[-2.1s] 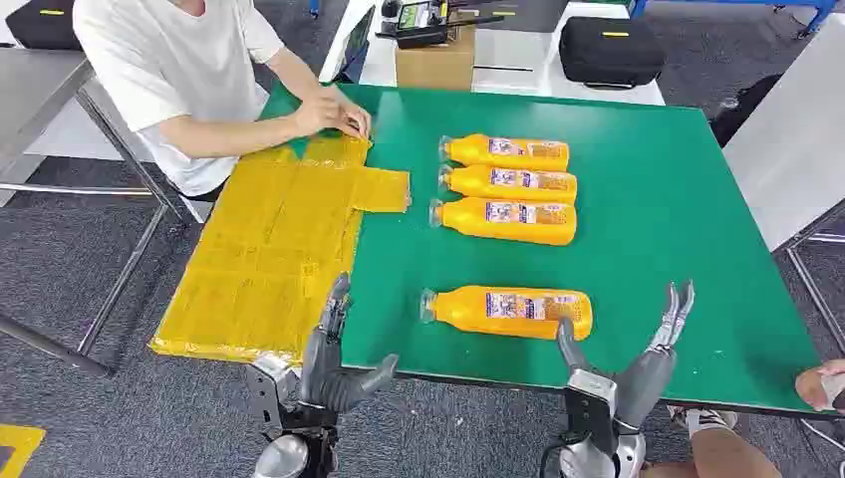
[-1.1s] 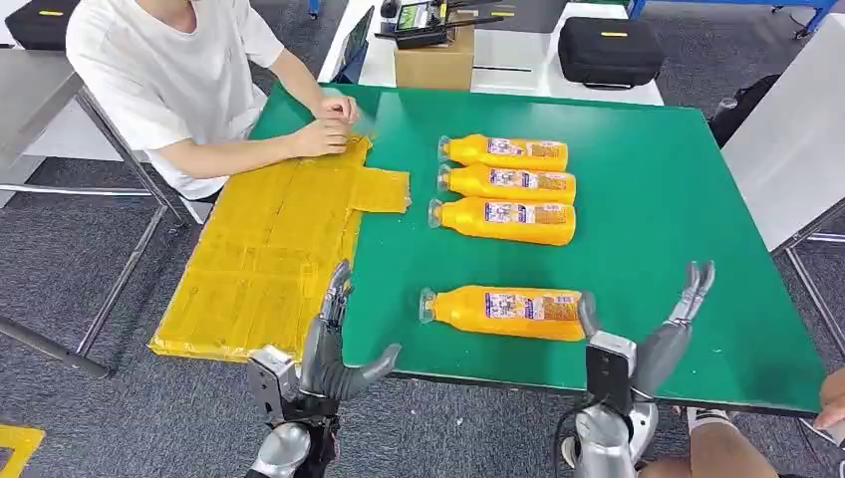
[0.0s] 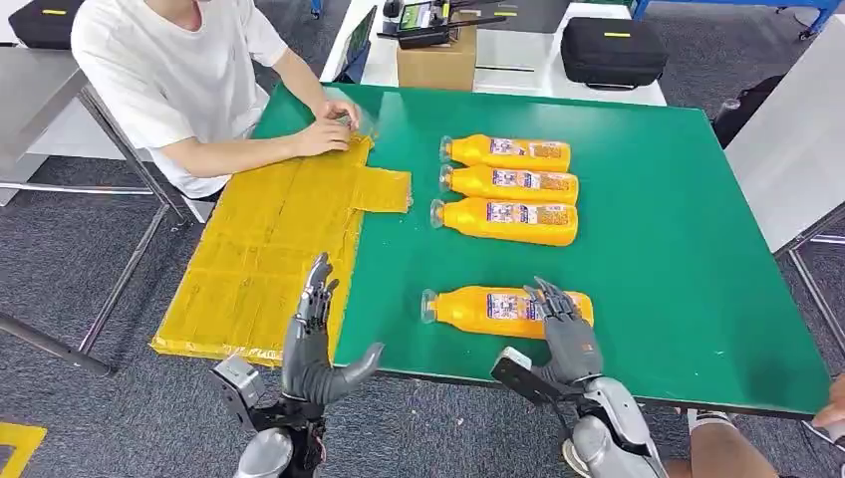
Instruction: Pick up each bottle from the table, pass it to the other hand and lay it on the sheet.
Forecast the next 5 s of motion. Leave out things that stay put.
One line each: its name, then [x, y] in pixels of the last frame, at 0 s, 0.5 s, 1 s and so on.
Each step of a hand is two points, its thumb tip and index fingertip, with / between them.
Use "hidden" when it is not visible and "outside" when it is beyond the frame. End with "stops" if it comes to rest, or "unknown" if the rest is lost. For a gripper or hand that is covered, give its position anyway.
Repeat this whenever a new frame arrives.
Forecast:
orange detergent bottle: [508, 312] [509, 307] [506, 304] [498, 293] [490, 281] [476, 277] [444, 290] [401, 314] [376, 332] [375, 336] [371, 341]
left robot hand: [380, 346]/[325, 255] [380, 349]/[323, 257] [378, 351]/[323, 260] [374, 352]/[319, 261] [370, 352]/[314, 261] [370, 354]/[314, 267] [380, 363]/[327, 275] [398, 375]/[353, 271] [409, 381]/[376, 269] [407, 383]/[384, 284] [401, 375]/[383, 302]
right robot hand: [522, 351]/[526, 287] [520, 340]/[530, 274] [512, 327]/[526, 264] [511, 317]/[522, 263] [510, 307]/[518, 262] [492, 313]/[507, 265] [449, 339]/[477, 278] [419, 364]/[436, 297] [407, 381]/[409, 307] [398, 386]/[402, 310] [392, 392]/[393, 314]
bystander's human hand: [832, 403]/[815, 423] [820, 396]/[800, 418] [812, 384]/[794, 395] outside outside outside outside outside outside outside outside

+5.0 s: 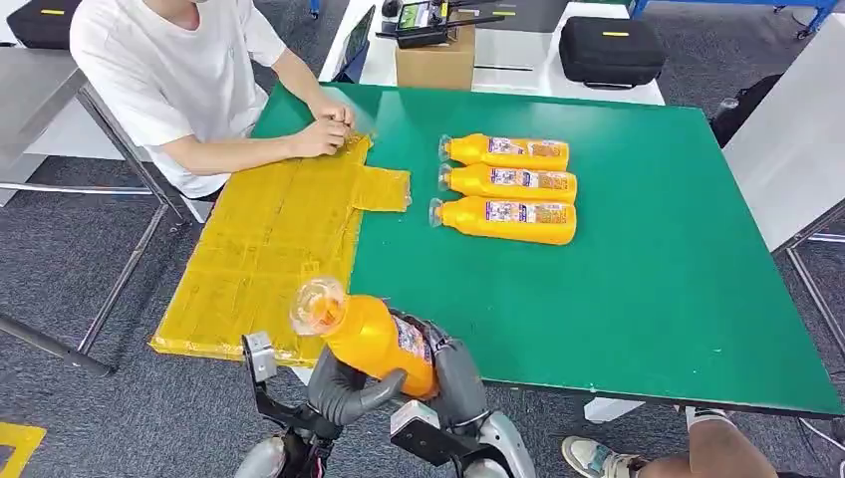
orange detergent bottle: [371, 341] [370, 329] [336, 295] [307, 248] [314, 246] [309, 262] [323, 279] [321, 277] [302, 229] [282, 180] [279, 169]
orange detergent bottle: [506, 219] [506, 219] [506, 219] [506, 219] [506, 220] [505, 237] [498, 317] [498, 322] [497, 321] [497, 320] [496, 313]
left robot hand: [401, 375]/[383, 302] [394, 353]/[369, 303] [360, 317]/[321, 276] [329, 273]/[300, 230] [328, 265]/[328, 221] [326, 283]/[330, 237] [341, 309]/[355, 239] [323, 302]/[297, 209] [290, 307]/[239, 208] [256, 311]/[181, 207] [251, 316]/[168, 208]
right robot hand: [392, 392]/[393, 314] [382, 383]/[418, 300] [410, 383]/[449, 288] [453, 375]/[492, 271] [463, 369]/[492, 265] [469, 364]/[489, 264] [475, 358]/[495, 264] [436, 362]/[469, 276] [464, 352]/[492, 275] [493, 343]/[514, 274] [500, 332]/[528, 273]
human hand (person in white shirt) on the left: [339, 125]/[351, 132] [338, 125]/[350, 132] [339, 124]/[350, 130] [356, 119]/[369, 122] [415, 145]/[434, 144] [485, 217]/[509, 222] [481, 290]/[494, 296] [420, 251]/[444, 264] [359, 197]/[379, 219] [299, 144]/[315, 174] [351, 143]/[374, 156]
human hand (person in white shirt) on the right: [339, 116]/[350, 128] [339, 115]/[350, 127] [340, 113]/[350, 124] [340, 114]/[351, 122] [333, 121]/[345, 127] [322, 125]/[331, 133] [313, 129]/[317, 143] [305, 127]/[310, 141] [263, 139]/[261, 153] [221, 152]/[212, 164] [225, 149]/[213, 162]

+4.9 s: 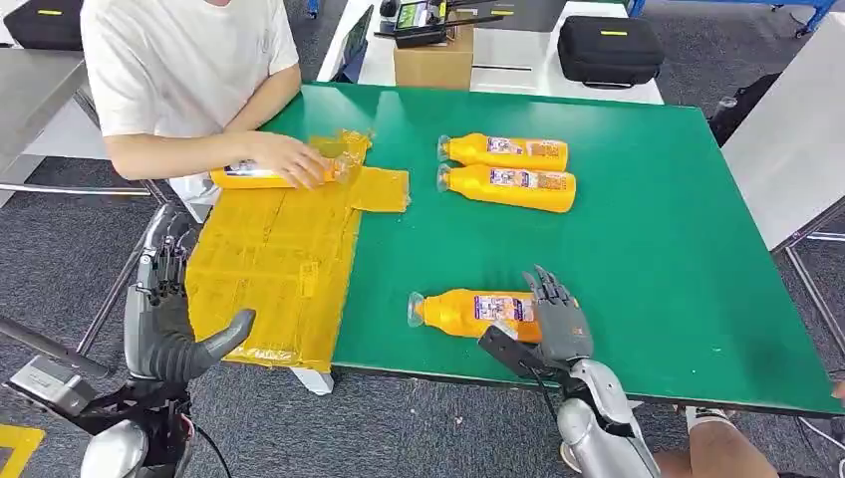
orange detergent bottle: [495, 314] [496, 305] [488, 300] [481, 311] [483, 314] [481, 311] [477, 300] [473, 293] [475, 291] [515, 277] [492, 302]
orange detergent bottle: [510, 188] [506, 188] [496, 188] stops
orange detergent bottle: [506, 153] [501, 155] [490, 157] [479, 157] stops
left robot hand: [252, 312]/[169, 206] [250, 329]/[170, 218] [264, 343]/[194, 233] [297, 362]/[239, 245] [315, 364]/[262, 249] [317, 357]/[264, 244] [318, 354]/[265, 241] [320, 349]/[267, 238] [327, 339]/[282, 233] [326, 335]/[282, 236] [312, 348]/[254, 246]
right robot hand: [499, 333]/[526, 273] [504, 326]/[529, 274] [504, 324]/[518, 283] [505, 329]/[511, 296] [511, 318]/[522, 281] [508, 324]/[533, 259] [496, 329]/[517, 260] [491, 331]/[506, 259] [506, 328]/[501, 269] [550, 308]/[536, 254] [528, 344]/[522, 283]
human hand (person in white shirt) on the left: [314, 153]/[334, 168] [447, 127]/[476, 140] [473, 129]/[505, 151] [461, 125]/[495, 151] [463, 124]/[495, 151] [462, 126]/[495, 151] [462, 126]/[494, 152] [461, 128]/[491, 153] [462, 130]/[493, 155] [466, 128]/[496, 153] [470, 128]/[501, 152]
human hand (person in white shirt) on the right: [223, 152]/[211, 165] [232, 143]/[220, 158] stops

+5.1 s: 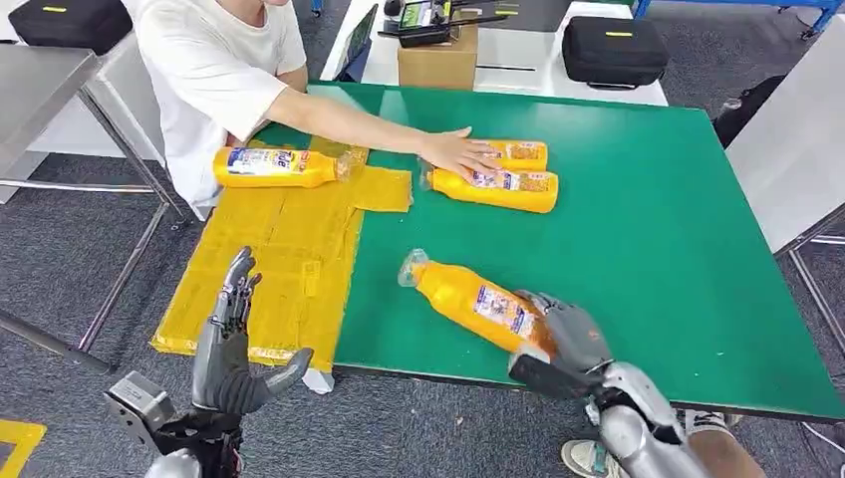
orange detergent bottle: [485, 309] [477, 293] [440, 293] [388, 321] [358, 337] [364, 333] [358, 327] [350, 288] [312, 250] [308, 261] [323, 266]
orange detergent bottle: [491, 188] [491, 188] [491, 188] [491, 188] [491, 188] [492, 188] [495, 207] [499, 287] [499, 318] stops
left robot hand: [309, 351]/[247, 248] [327, 360]/[273, 252] [351, 408]/[330, 271] [368, 405]/[325, 298] [399, 395]/[384, 279] [397, 382]/[397, 285] [390, 373]/[378, 298] [370, 332]/[316, 274] [324, 286]/[288, 234] [311, 286]/[310, 234] [329, 288]/[329, 224]
right robot hand: [520, 354]/[516, 292] [477, 360]/[510, 290] [442, 366]/[475, 288] [404, 386]/[425, 304] [393, 407]/[392, 312] [384, 403]/[397, 308] [374, 403]/[391, 301] [369, 399]/[396, 297] [374, 403]/[400, 304] [366, 405]/[388, 303] [371, 401]/[395, 295]
human hand (person in white shirt) on the left: [471, 128]/[502, 152] [470, 131]/[499, 151] [441, 96]/[452, 112] [362, 115]/[374, 127] [413, 140]/[428, 151] [471, 156]/[489, 168] [485, 182]/[507, 191] [491, 261]/[514, 271] [451, 242]/[473, 254] [279, 102]/[289, 116] [213, 216]/[204, 243]
human hand (person in white shirt) on the right: [239, 141]/[227, 156] [239, 141]/[227, 156] [240, 143]/[222, 156] [255, 67]/[268, 70] [313, 69]/[329, 75] [289, 58]/[298, 67] outside [236, 143]/[218, 152] stops

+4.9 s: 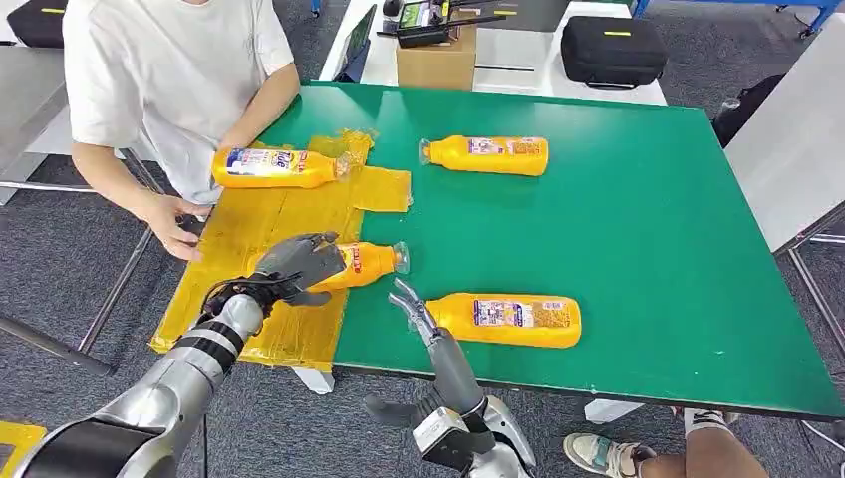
orange detergent bottle: [323, 267] [322, 262] [292, 226] [273, 203] stops
orange detergent bottle: [499, 321] [499, 321] [499, 321] [501, 321] [495, 314] [483, 302] [471, 309] [462, 315] [470, 298] [477, 278] [438, 283]
left robot hand: [327, 298]/[335, 235] [333, 247]/[302, 182] [285, 229]/[215, 169] [259, 239]/[171, 176] [270, 242]/[184, 173] [279, 238]/[199, 168] [287, 236]/[210, 164] [293, 243]/[219, 168] [293, 283]/[225, 205] [324, 347]/[277, 245] [367, 402]/[330, 282]
right robot hand: [366, 404]/[391, 296] [391, 387]/[412, 290] [454, 376]/[475, 290] [503, 359]/[528, 286] [514, 340]/[535, 278] [517, 324]/[528, 271] [515, 329]/[518, 278] [511, 339]/[513, 285] [508, 343]/[531, 280] [502, 334]/[540, 271] [465, 342]/[502, 275]
human hand (person in white shirt) on the left: [209, 211]/[199, 239] [229, 233]/[225, 258] [229, 202]/[224, 229] [221, 145]/[225, 167] [238, 110]/[250, 120] [268, 87]/[281, 82] [286, 83]/[296, 72] [298, 84]/[306, 70] stops
human hand (person in white shirt) on the right: [238, 144]/[220, 154] [238, 144]/[220, 154] [238, 143]/[221, 154] [238, 143]/[222, 155] [252, 112]/[236, 121] [276, 62]/[261, 64] [292, 54]/[281, 61] [304, 57]/[298, 71] [306, 59]/[305, 76] stops
bystander's human hand: outside outside outside [820, 378]/[800, 390] [816, 386]/[797, 402] [808, 400]/[793, 424] [808, 397]/[804, 425] [809, 392]/[816, 423] outside outside outside

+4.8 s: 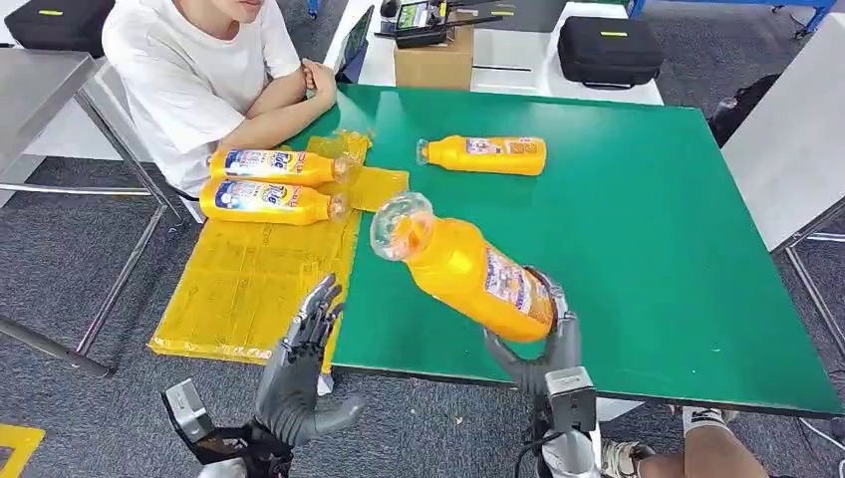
orange detergent bottle: [467, 272] [382, 306] [330, 345] [330, 348] [310, 329] [269, 286] [271, 284] [311, 282] [317, 281] [317, 282] [280, 261]
orange detergent bottle: [486, 154] [486, 154] [486, 154] [486, 154] [486, 154] [486, 154] [487, 153] [496, 258] [497, 299] [496, 308] [496, 308]
left robot hand: [360, 403]/[331, 276] [378, 401]/[329, 290] [384, 388]/[352, 254] [382, 388]/[364, 288] [350, 365]/[335, 287] [290, 318]/[265, 250] [281, 308]/[283, 255] [321, 311]/[332, 246] [344, 289]/[337, 213] [309, 246]/[243, 154] [273, 228]/[163, 142]
right robot hand: [486, 333]/[528, 269] [424, 360]/[452, 285] [386, 385]/[403, 298] [378, 396]/[404, 296] [402, 405]/[427, 300] [460, 413]/[473, 310] [483, 406]/[486, 311] [489, 394]/[491, 307] [490, 389]/[493, 303] [487, 379]/[504, 300] [514, 352]/[535, 275]
human hand (person in white shirt) on the left: [302, 82]/[310, 71] [302, 82]/[310, 71] [302, 82]/[310, 71] [302, 82]/[310, 71] [333, 83]/[343, 77] [399, 89]/[413, 93] [469, 134]/[489, 139] [486, 243]/[507, 252] [488, 272]/[510, 282] [377, 262]/[394, 278] [280, 231]/[281, 250]
human hand (person in white shirt) on the right: [306, 61]/[306, 77] [306, 59]/[306, 77] [306, 59]/[306, 77] [306, 59]/[306, 77] [283, 86]/[277, 101] [235, 139]/[219, 151] [239, 140]/[222, 151] outside outside [234, 136]/[216, 153] [233, 136]/[216, 152]
bystander's human hand: outside outside outside outside outside outside outside outside outside [838, 370]/[825, 362] [827, 391]/[796, 371]

